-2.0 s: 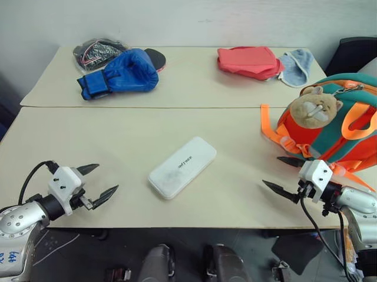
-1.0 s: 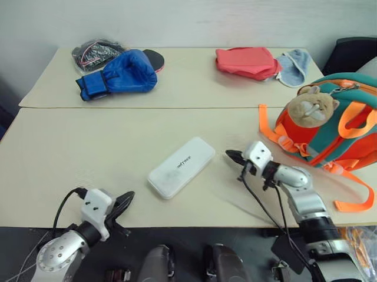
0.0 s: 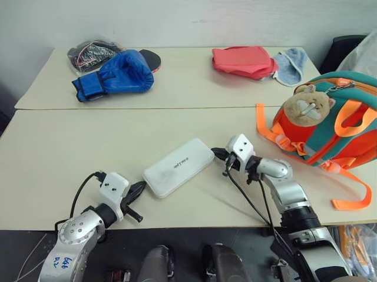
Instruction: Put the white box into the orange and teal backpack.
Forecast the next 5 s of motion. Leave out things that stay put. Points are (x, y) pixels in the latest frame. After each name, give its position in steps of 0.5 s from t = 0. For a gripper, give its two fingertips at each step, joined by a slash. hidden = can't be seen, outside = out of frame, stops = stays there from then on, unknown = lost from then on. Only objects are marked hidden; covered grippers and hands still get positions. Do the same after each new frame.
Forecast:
white box: (178, 168) (179, 177) (183, 182) (184, 183) (184, 181) (185, 173) (188, 161) (193, 155) (154, 132) (121, 137) (161, 118)
orange and teal backpack: (335, 123) (335, 123) (335, 123) (335, 123) (335, 123) (335, 123) (335, 123) (335, 123) (313, 118) (256, 136) (265, 134)
tan plush animal keychain: (310, 108) (310, 108) (310, 108) (310, 108) (310, 108) (310, 108) (310, 108) (310, 108) (266, 90) (204, 138) (222, 140)
left gripper: (145, 182)/(146, 183) (145, 182)/(146, 184) (131, 188)/(138, 198) (141, 181)/(146, 184) (158, 177)/(163, 175) (171, 174)/(176, 171) (173, 165)/(177, 164) (176, 160)/(179, 160) (142, 138)/(146, 139) (114, 142)/(117, 143) (147, 126)/(152, 130)
right gripper: (211, 148)/(210, 150) (219, 177)/(219, 180) (231, 181)/(231, 183) (235, 180)/(235, 182) (228, 180)/(228, 182) (238, 179)/(236, 184) (277, 170)/(272, 177) (307, 146)/(304, 147) (249, 125)/(245, 128) (221, 179)/(218, 183) (238, 168)/(235, 172)

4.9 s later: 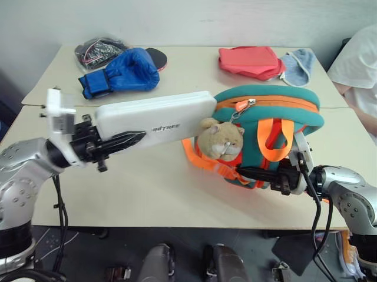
white box: (155, 120) (185, 112) (187, 107) (194, 104) (197, 101) (205, 108) (230, 117) hidden hidden hidden hidden
orange and teal backpack: (261, 133) (283, 139) (284, 140) (287, 141) (291, 139) (288, 142) (281, 144) (276, 141) (274, 139) (272, 138) (267, 138)
tan plush animal keychain: (220, 140) (229, 139) (229, 142) (231, 141) (234, 137) (237, 139) (236, 144) (232, 139) (228, 138) (220, 139) (202, 144)
left gripper: (141, 129)/(147, 133) (168, 115)/(173, 121) (168, 111)/(173, 118) (175, 107)/(179, 116) (180, 101)/(183, 111) (189, 106)/(191, 117) (224, 117)/(223, 129) (249, 120)/(246, 136) (231, 116)/(227, 151) (222, 122)/(219, 155) (202, 133)/(201, 154)
right gripper: (238, 166)/(235, 170) (240, 177)/(237, 181) (245, 181)/(243, 186) (248, 182)/(246, 187) (248, 180)/(245, 185) (249, 180)/(246, 185) (249, 180)/(246, 185) (245, 177)/(242, 181) (242, 173)/(239, 178) (242, 170)/(239, 174) (242, 169)/(239, 172)

